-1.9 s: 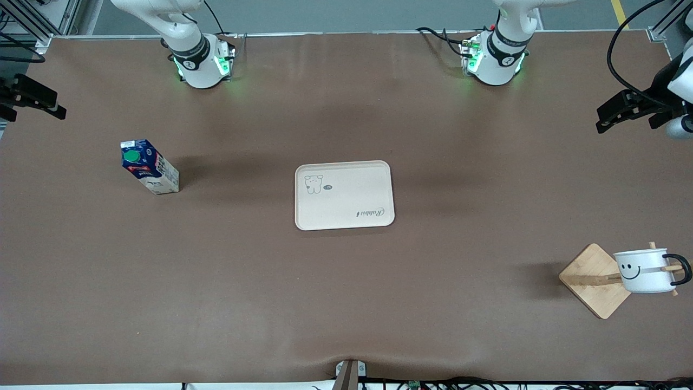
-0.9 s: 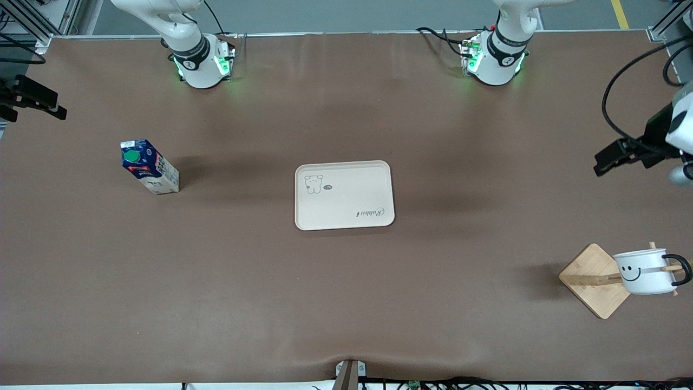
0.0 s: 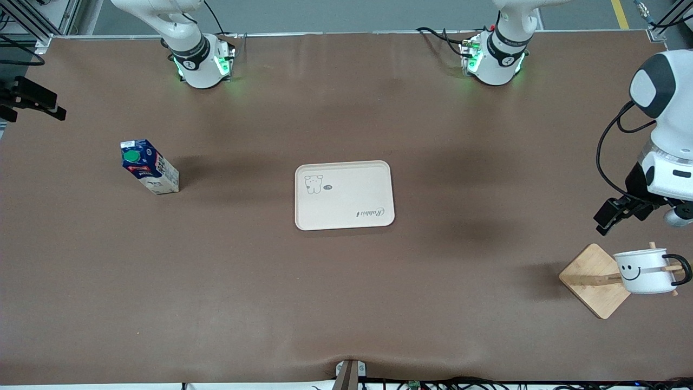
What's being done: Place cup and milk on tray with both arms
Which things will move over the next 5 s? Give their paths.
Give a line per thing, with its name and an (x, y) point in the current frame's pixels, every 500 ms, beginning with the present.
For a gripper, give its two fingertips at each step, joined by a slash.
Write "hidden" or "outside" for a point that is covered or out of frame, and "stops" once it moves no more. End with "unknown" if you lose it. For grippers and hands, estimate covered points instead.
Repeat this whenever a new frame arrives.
white smiley cup: (649, 271) (649, 271) (649, 271) (649, 271) (650, 274) (651, 277) (652, 280) (649, 281) (645, 282) (634, 284) (597, 270)
robot's left gripper: (602, 232)/(637, 219) (590, 249)/(620, 236) (594, 254)/(625, 240) (605, 259)/(640, 246) (611, 274)/(642, 262) (612, 275)/(625, 270) (617, 275)/(621, 273) (612, 276)/(616, 275) (611, 276)/(615, 275) (602, 272)/(606, 271) (568, 258)/(573, 257)
robot's right gripper: (17, 117)/(63, 116) (15, 118)/(60, 117) (13, 120)/(58, 119) (4, 123)/(49, 123) (5, 124)/(50, 124) (4, 124)/(49, 124) (6, 127)/(51, 127) stops

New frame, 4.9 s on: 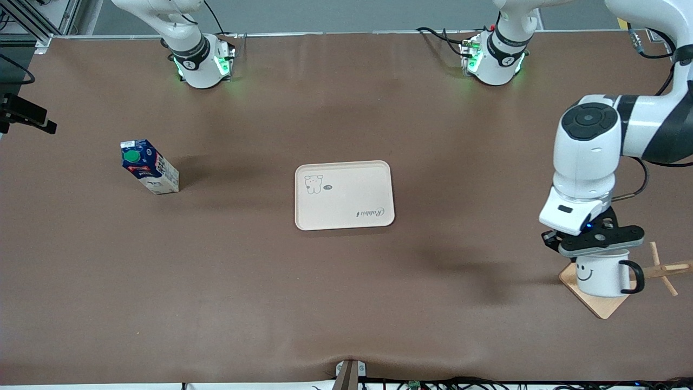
white smiley cup: (605, 273) (524, 246) (447, 216) (395, 190) (380, 181) (376, 177) (372, 174) stops
robot's left gripper: (573, 259)/(577, 259) (502, 230)/(506, 230) (421, 194)/(425, 194) (380, 178)/(383, 177) (361, 167)/(364, 167) (364, 161)/(367, 161) (360, 158)/(363, 158) (359, 156)/(362, 155) (350, 160)/(370, 160) (360, 166)/(390, 165) (444, 191)/(482, 183)
robot's right gripper: (9, 129)/(53, 129) (9, 129)/(54, 129) (12, 131)/(56, 132) (32, 139)/(73, 139) (78, 150)/(113, 150) (104, 154)/(137, 149) (111, 156)/(143, 151) (116, 157)/(147, 151) (117, 157)/(148, 152) (121, 159)/(151, 153) (125, 158)/(147, 154)

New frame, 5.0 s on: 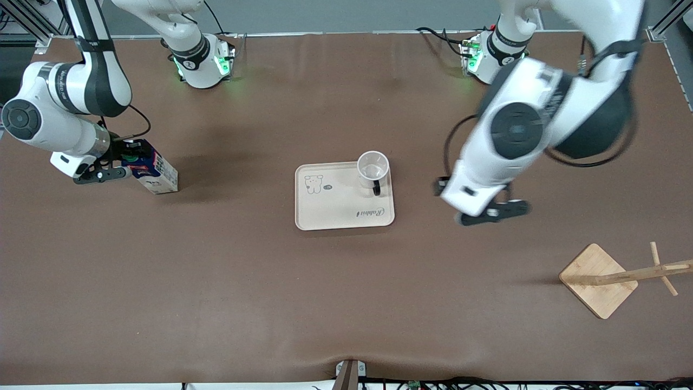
blue and white milk carton: (151, 168) (154, 165) (164, 164) (231, 162) (289, 175) (299, 177) (309, 179) stops
robot's left gripper: (448, 191)/(487, 183) (553, 186)/(596, 173) (589, 171)/(636, 159) (599, 156)/(648, 146) (606, 145)/(656, 135) stops
robot's right gripper: (124, 157)/(147, 154) (105, 146)/(127, 142) (136, 155)/(158, 152) (212, 152)/(235, 151) (268, 167)/(290, 166) (292, 171)/(313, 168) (297, 173)/(318, 172) (289, 179)/(320, 177) (290, 180)/(321, 177) (292, 182)/(325, 178) (178, 184)/(219, 179)

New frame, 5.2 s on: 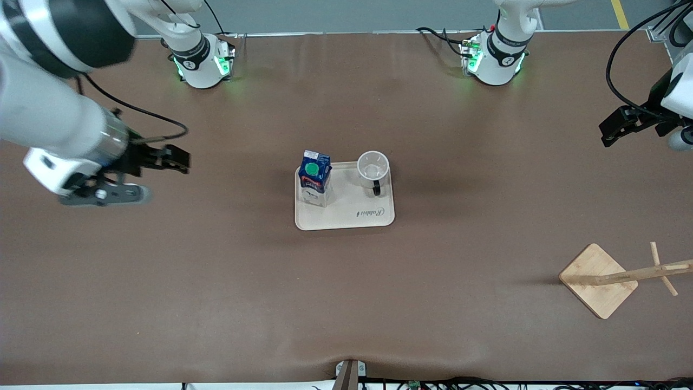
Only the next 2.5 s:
robot's left gripper: (606, 143)/(656, 134) (606, 143)/(655, 133) (606, 143)/(655, 133) (605, 143)/(655, 133) (594, 140)/(641, 132) (590, 139)/(637, 131)
robot's right gripper: (141, 172)/(184, 169) (64, 137)/(109, 144) (26, 116)/(71, 121) (26, 112)/(73, 114) (19, 112)/(66, 114) (20, 113)/(67, 114)

